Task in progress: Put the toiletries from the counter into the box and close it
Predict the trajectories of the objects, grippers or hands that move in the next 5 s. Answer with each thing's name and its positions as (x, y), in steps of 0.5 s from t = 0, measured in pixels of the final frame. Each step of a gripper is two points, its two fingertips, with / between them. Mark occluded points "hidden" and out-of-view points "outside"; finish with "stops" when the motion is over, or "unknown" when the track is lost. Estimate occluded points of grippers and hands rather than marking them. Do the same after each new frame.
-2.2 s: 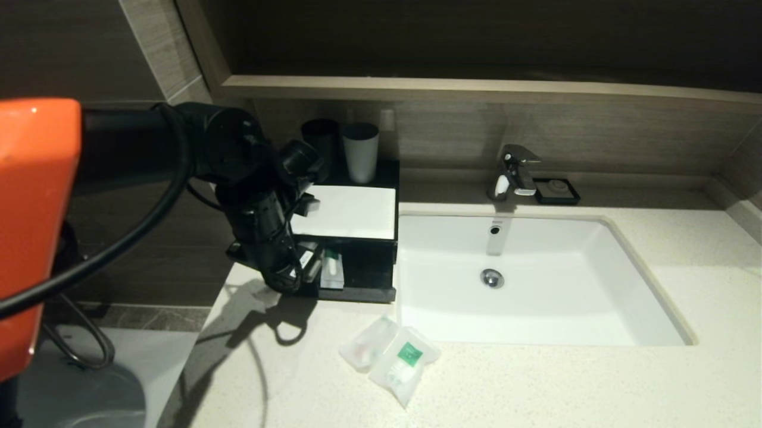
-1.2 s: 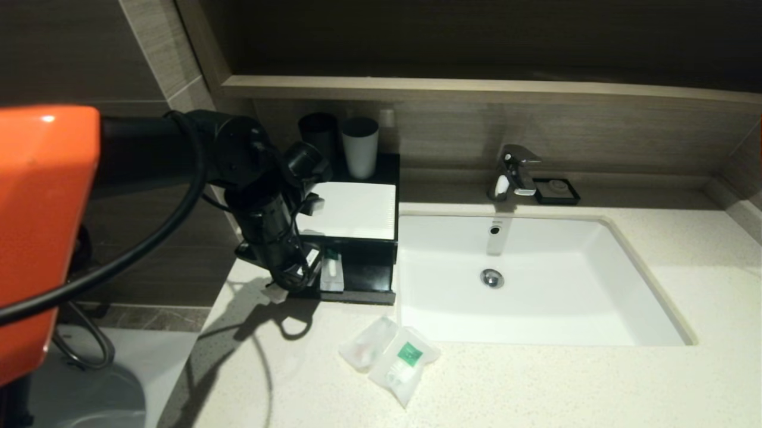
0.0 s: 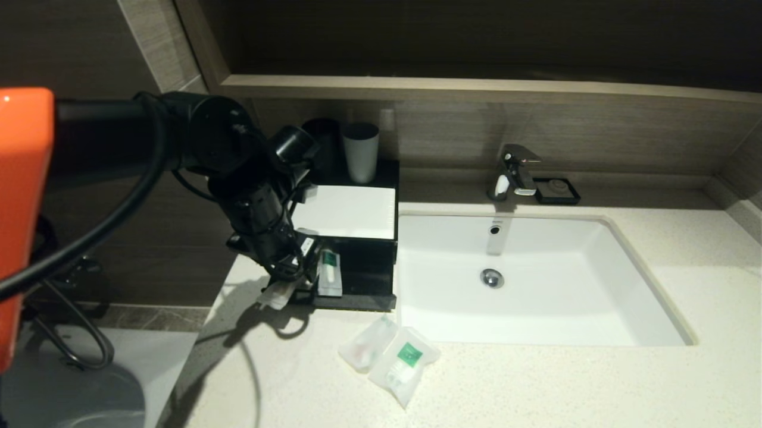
robot's left gripper: (261, 261)/(311, 280) (251, 265)/(282, 276) (242, 296)/(243, 297) (245, 307)/(246, 308) (250, 312)/(252, 313) (255, 318)/(257, 318) (259, 316)/(261, 316) (267, 309)/(268, 309) (273, 302)/(275, 302) (280, 296)/(281, 296) (285, 290)/(287, 291)

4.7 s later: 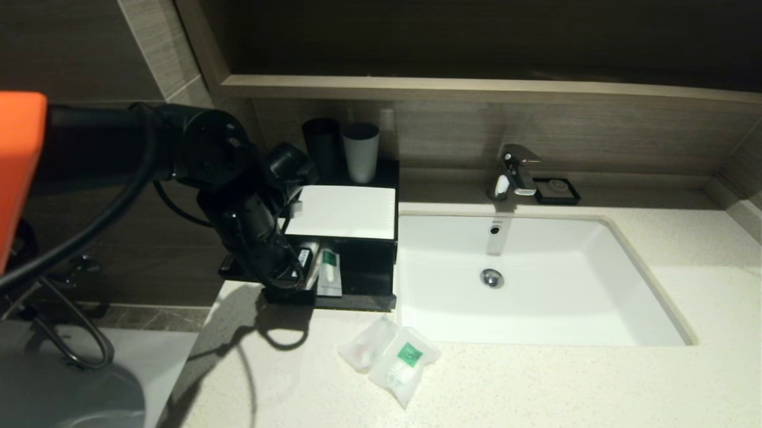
robot's left gripper: (282, 294)/(283, 294) (288, 288)/(290, 288) (289, 277)/(290, 277) (299, 290)/(301, 290) (323, 310)/(325, 310) (345, 332)/(347, 332) (354, 344)/(356, 345) (345, 355)/(347, 356) (349, 360)/(351, 360) (348, 366)/(350, 367) (363, 375)/(365, 375)

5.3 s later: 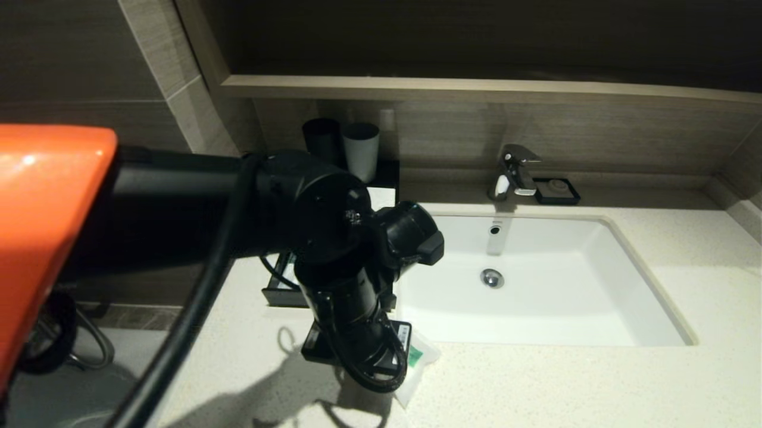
small translucent packet with pink contents: hidden (369, 344) (369, 344) (368, 344) (368, 345) (369, 347) (368, 348) (360, 348) (342, 347) (338, 313) (335, 284)
robot's left gripper: (369, 374)/(370, 374) (380, 364)/(382, 365) (354, 354)/(397, 360) (345, 347)/(404, 352) (344, 345)/(407, 350) (341, 345)/(406, 349) (357, 345)/(382, 346) (362, 349)/(364, 349) (345, 347)/(347, 347) (340, 305)/(342, 305) (335, 281)/(337, 281)

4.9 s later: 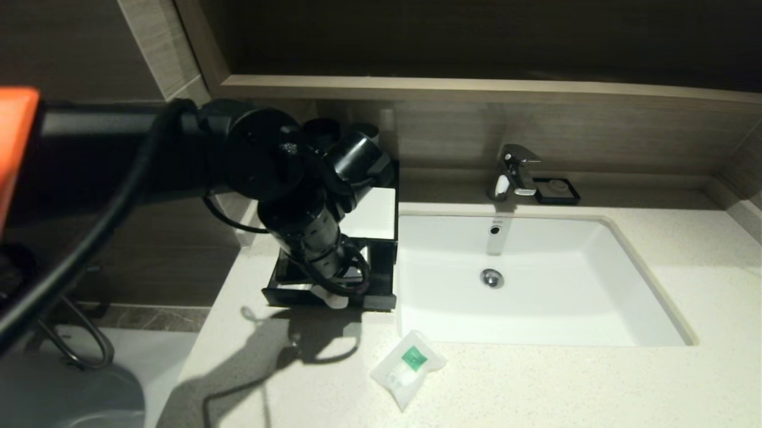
small translucent packet with pink contents: (335, 284) (337, 281) (340, 280) (342, 277) (345, 273) (345, 272) (345, 272) (345, 272) hidden hidden hidden
robot's left gripper: (335, 281)/(337, 281) (337, 279)/(339, 279) (340, 280)/(342, 280) (345, 277)/(347, 277) (351, 275)/(352, 275) (350, 279)/(352, 279) (338, 272)/(365, 271) (327, 269)/(379, 268) (334, 320)/(404, 334) (350, 358)/(429, 381) (380, 371)/(417, 385)

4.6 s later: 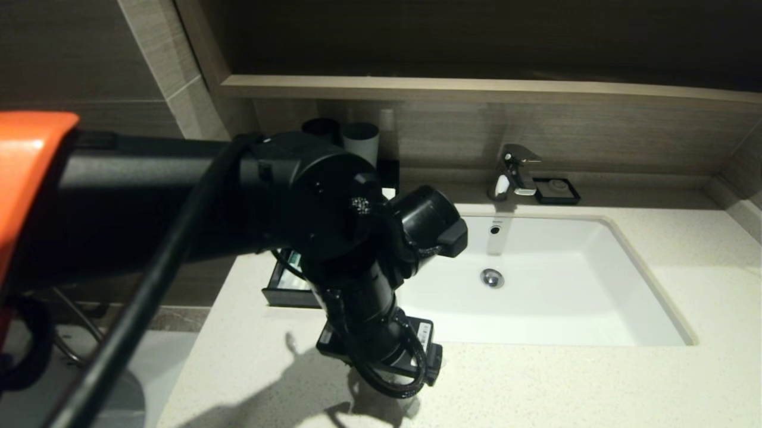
wide translucent packet with green label: (408, 369) hidden hidden hidden (408, 369) (408, 369) (408, 369) (406, 369) (403, 366) (398, 331) (383, 285)
robot's left gripper: (353, 359)/(429, 382) (391, 378)/(408, 385) (402, 386)/(404, 387) (392, 383)/(417, 394) (381, 370)/(435, 394) (374, 365)/(436, 392) (370, 363)/(435, 392) (381, 365)/(417, 382) (396, 372)/(398, 373) (395, 332)/(397, 333) (389, 289)/(391, 289)

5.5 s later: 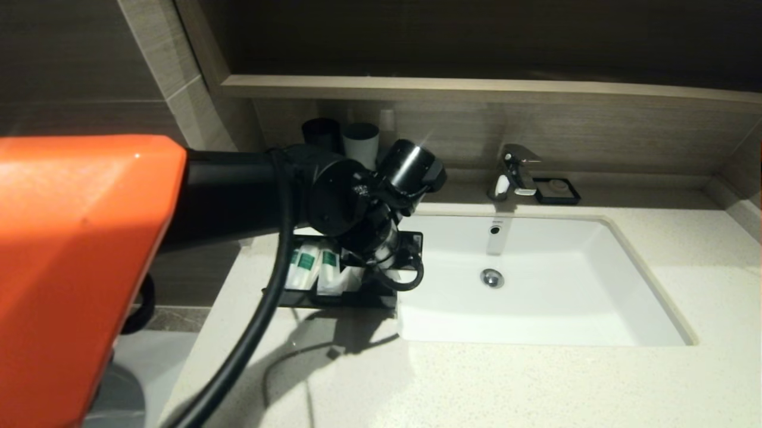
small translucent packet with pink contents: (345, 272) (345, 272) (343, 273) (333, 274) (326, 275) stops
robot's left gripper: (389, 258)/(390, 258) (377, 264)/(378, 264) (370, 273)/(371, 273) (362, 278)/(377, 280) (335, 263)/(379, 268) (319, 260)/(374, 268) (341, 299)/(343, 299) (355, 317)/(356, 318) (373, 324)/(374, 325) (377, 324)/(379, 324) (380, 316)/(382, 316)

